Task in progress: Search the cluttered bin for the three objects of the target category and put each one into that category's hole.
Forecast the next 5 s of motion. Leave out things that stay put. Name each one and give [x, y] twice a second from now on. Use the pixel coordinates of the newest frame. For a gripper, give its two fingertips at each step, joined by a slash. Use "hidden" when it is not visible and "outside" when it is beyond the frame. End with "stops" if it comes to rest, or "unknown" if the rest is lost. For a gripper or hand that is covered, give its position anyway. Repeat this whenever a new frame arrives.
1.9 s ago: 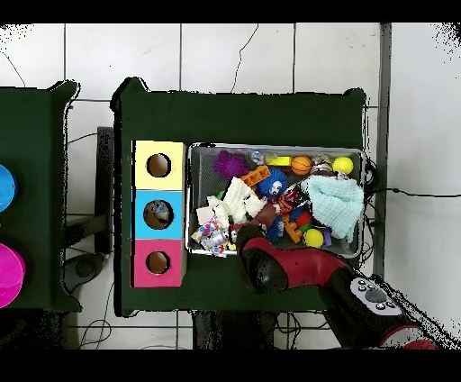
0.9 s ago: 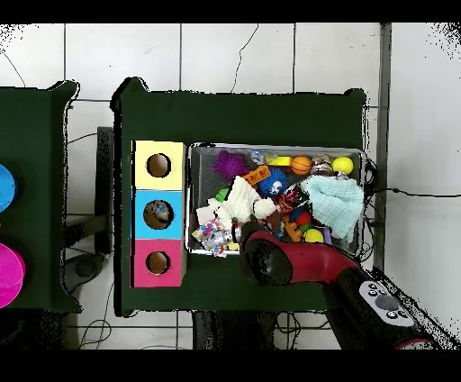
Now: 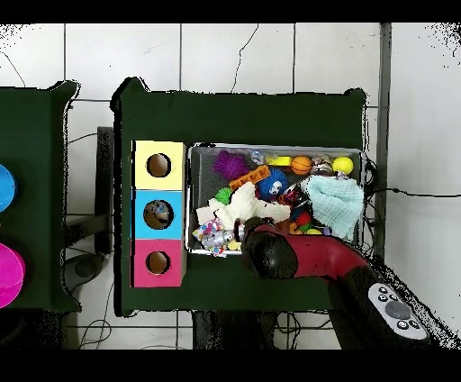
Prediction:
brown toy football: [283, 227] [295, 220] hidden hidden hidden hidden hidden hidden hidden hidden hidden
gripper: [244, 219]/[257, 217] [243, 208]/[257, 206] [249, 191]/[263, 189] [256, 179]/[270, 177] [259, 168]/[273, 165] [258, 161]/[272, 159] [255, 160]/[268, 158] [256, 162]/[269, 159] [261, 166]/[273, 163] stops

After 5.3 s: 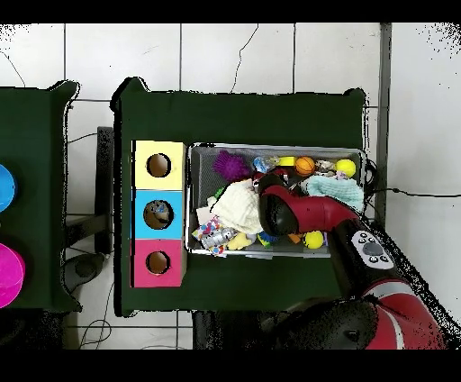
gripper: [262, 167]/[274, 164] [264, 171]/[277, 169] [269, 174]/[281, 172] [273, 176]/[286, 174] [281, 180]/[295, 178] [296, 183]/[310, 181] [300, 173]/[315, 173] [288, 158]/[303, 157] [281, 133]/[296, 132] [275, 129]/[289, 127] [266, 127]/[280, 125]

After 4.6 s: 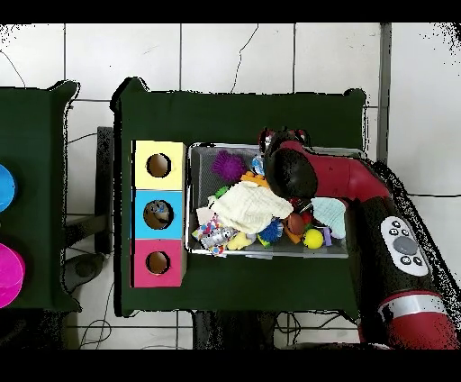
gripper: [274, 128]/[289, 126] [264, 129]/[278, 127] [262, 142]/[276, 140] [266, 143]/[280, 142] [272, 152]/[285, 151] [271, 173]/[284, 172] [270, 172]/[283, 171] [269, 166]/[282, 166] [263, 163]/[276, 163] [259, 167]/[272, 167] [260, 166]/[272, 166]

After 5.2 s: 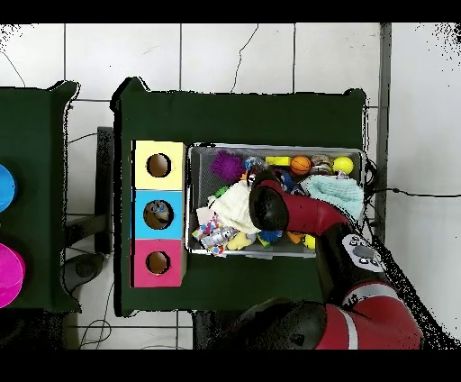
blue and white wrapped object: [255, 166] [256, 166] [258, 166] [259, 166] [259, 166] [259, 166] [259, 166] [262, 166] stops
gripper: [260, 166]/[273, 166] [263, 164]/[276, 164] [266, 165]/[278, 165] [266, 164]/[279, 165] [266, 164]/[279, 165] [266, 164]/[279, 164] [267, 164]/[280, 165] [271, 165]/[283, 166] [273, 166]/[286, 166] [272, 166]/[285, 167] [276, 166]/[282, 166]

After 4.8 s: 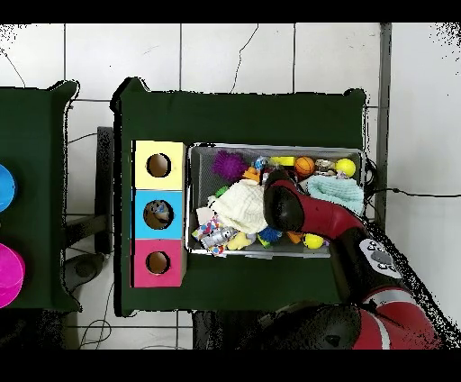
blue and white wrapped object: [264, 166] [264, 166] [263, 166] [262, 163] [264, 161] [269, 161] [280, 163] [287, 163] [286, 170] [280, 176] [274, 175]
long orange toy brick: [262, 179] [262, 179] [262, 180] [260, 180] [259, 180] [260, 180] [265, 171] [268, 167] stops
gripper: [272, 165]/[284, 166] [276, 166]/[281, 166] [275, 166]/[280, 167] [277, 166]/[277, 166] [279, 163]/[279, 163] [285, 163]/[285, 163] [295, 166]/[295, 166] [304, 166]/[304, 166] [305, 172]/[305, 172] [298, 180]/[298, 180] [293, 180]/[293, 180]

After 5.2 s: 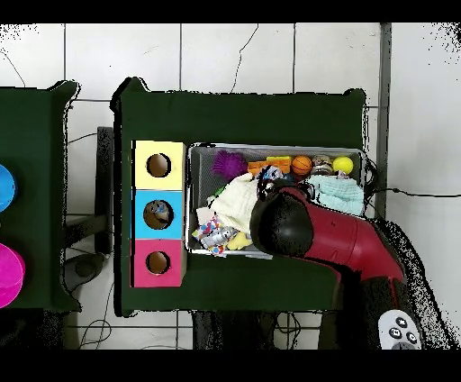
blue and white wrapped object: [271, 175] [250, 170] [219, 168] [205, 170] [202, 172] [198, 174] [190, 176] [189, 176] [184, 179] [178, 183] [183, 191]
gripper: [289, 180]/[289, 180] [274, 173]/[274, 173] [235, 171]/[235, 171] [218, 173]/[218, 173] [225, 175]/[225, 175] [215, 177]/[215, 177] [205, 181]/[205, 181] [204, 180]/[204, 180] [197, 184]/[197, 184] [191, 186]/[191, 186] [196, 193]/[196, 193]

